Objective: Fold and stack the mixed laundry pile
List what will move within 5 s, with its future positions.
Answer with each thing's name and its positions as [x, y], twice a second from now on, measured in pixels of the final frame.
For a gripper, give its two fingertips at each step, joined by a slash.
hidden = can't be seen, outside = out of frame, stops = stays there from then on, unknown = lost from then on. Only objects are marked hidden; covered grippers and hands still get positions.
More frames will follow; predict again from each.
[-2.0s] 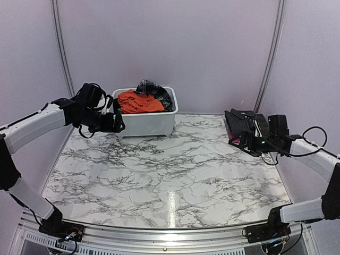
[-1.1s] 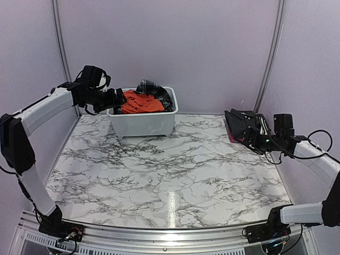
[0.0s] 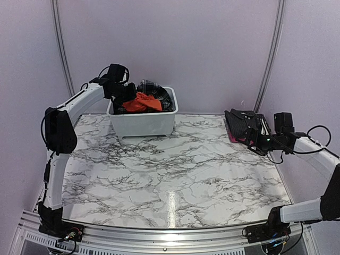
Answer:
orange T-shirt: [142, 103] [158, 101] [173, 100] [172, 148] [170, 197] [170, 199] [170, 199] [171, 198] [176, 197] [180, 194] [176, 174]
robot's left gripper: [135, 96]/[135, 96] [127, 42]/[127, 42] [171, 53]/[171, 53] [88, 142]/[108, 137] [124, 191]/[139, 196] [149, 193]/[162, 195] [155, 190]/[155, 190] [141, 177]/[146, 178] [152, 199]/[160, 199] [158, 199]/[158, 199] [129, 132]/[129, 132]
robot's right gripper: [236, 139]/[248, 147] [233, 136]/[244, 144] [233, 134]/[242, 141] [231, 149]/[240, 152] [221, 175]/[230, 176] [202, 179]/[214, 179] [190, 182]/[202, 180] [202, 169]/[202, 169] [207, 170]/[207, 170] [214, 169]/[214, 169] [227, 145]/[227, 145]

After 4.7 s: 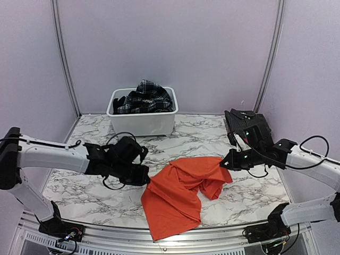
orange T-shirt: [181, 193] [173, 164] [168, 138] [172, 132] [171, 162] [171, 203] [171, 203] [171, 203] [170, 202] stops
robot's left gripper: [149, 181]/[149, 181] [119, 123]/[119, 123] [106, 84]/[106, 84] [81, 70]/[81, 70] [100, 91]/[101, 91] [86, 134]/[106, 134] [97, 167]/[112, 166] [105, 158]/[120, 157] [109, 161]/[119, 161] [110, 161]/[110, 161] [106, 160]/[113, 160]
robot's right gripper: [221, 164]/[221, 164] [230, 138]/[230, 138] [233, 100]/[233, 100] [259, 81]/[259, 81] [224, 98]/[238, 104] [219, 143]/[230, 147] [209, 166]/[221, 165] [201, 157]/[212, 155] [197, 159]/[203, 157] [217, 149]/[217, 149] [207, 145]/[216, 144]

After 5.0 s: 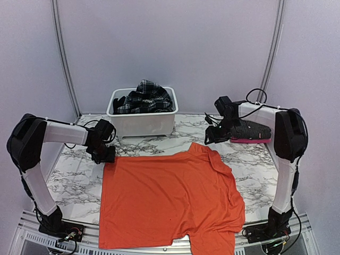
orange T-shirt: [171, 200] [170, 199] [170, 196] [171, 151] [173, 112] [175, 113] [174, 158] [173, 183] [173, 183] [167, 176] [164, 172]
robot's left gripper: [105, 160]/[114, 160] [105, 155]/[117, 155] [111, 157]/[111, 157] [107, 108]/[107, 108] [85, 53]/[85, 53] [63, 32]/[63, 32] [100, 107]/[108, 107] [98, 130]/[117, 130] [112, 162]/[122, 163] [104, 146]/[113, 145] [100, 145]/[112, 144]
robot's right gripper: [206, 144]/[215, 143] [199, 149]/[206, 147] [203, 147]/[203, 147] [221, 90]/[221, 90] [262, 36]/[262, 36] [283, 18]/[283, 18] [223, 85]/[229, 84] [213, 118]/[226, 118] [208, 151]/[219, 151] [215, 147]/[225, 149] [215, 170]/[222, 171]

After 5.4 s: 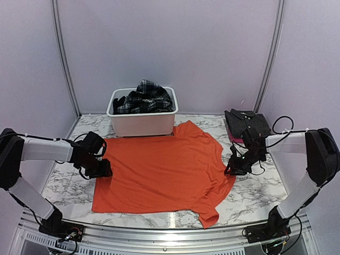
robot's left gripper: [102, 175]/[111, 174] [109, 152]/[124, 154] [181, 188]/[187, 202] [198, 195]/[203, 208] [171, 192]/[171, 192] [192, 206]/[193, 213] [201, 209]/[203, 217] [222, 211]/[222, 211] [197, 194]/[203, 204] [124, 176]/[133, 174] [113, 189]/[120, 186]
robot's right gripper: [226, 173]/[231, 174] [226, 155]/[232, 157] [216, 179]/[222, 181] [215, 184]/[221, 185] [218, 180]/[223, 181] [218, 180]/[223, 181] [218, 180]/[223, 181] [221, 178]/[226, 180] [226, 168]/[232, 169] [219, 183]/[225, 185] [220, 191]/[225, 192]

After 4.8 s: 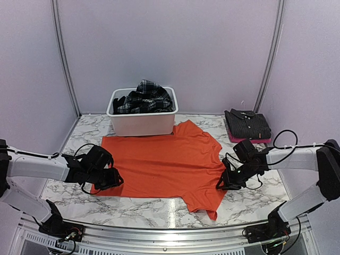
robot's left gripper: [115, 183]/[123, 181] [106, 187]/[115, 183] [92, 195]/[104, 186] [88, 197]/[99, 187] [81, 201]/[91, 193] [85, 200]/[93, 194] [87, 200]/[95, 194] [89, 199]/[93, 196] [92, 197]/[92, 197] [88, 190]/[88, 190] [89, 183]/[89, 183]
robot's right gripper: [217, 187]/[222, 189] [225, 193]/[232, 195] [220, 207]/[228, 210] [215, 206]/[219, 208] [221, 205]/[221, 205] [223, 205]/[223, 205] [216, 217]/[223, 219] [216, 219]/[217, 219] [216, 221]/[216, 221] [216, 208]/[216, 208] [222, 186]/[222, 186]

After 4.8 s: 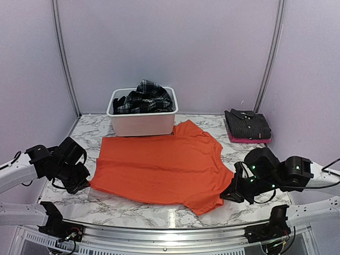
orange T-shirt: [165, 167] [165, 162] [164, 160] stops
robot's left gripper: [89, 184]/[89, 184] [89, 178]/[89, 178] [91, 174]/[91, 174] [93, 171]/[93, 171] [95, 171]/[95, 171] [88, 168]/[97, 161] [86, 189]/[95, 181] [93, 187]/[98, 181] [93, 186]/[100, 179] [89, 182]/[97, 175] [94, 180]/[94, 180]
robot's right gripper: [221, 195]/[221, 195] [221, 168]/[221, 168] [214, 153]/[214, 153] [205, 145]/[205, 145] [204, 143]/[204, 143] [218, 140]/[227, 144] [227, 173]/[235, 175] [225, 173]/[230, 174] [223, 174]/[229, 176] [226, 174]/[226, 174] [227, 175]/[227, 175]

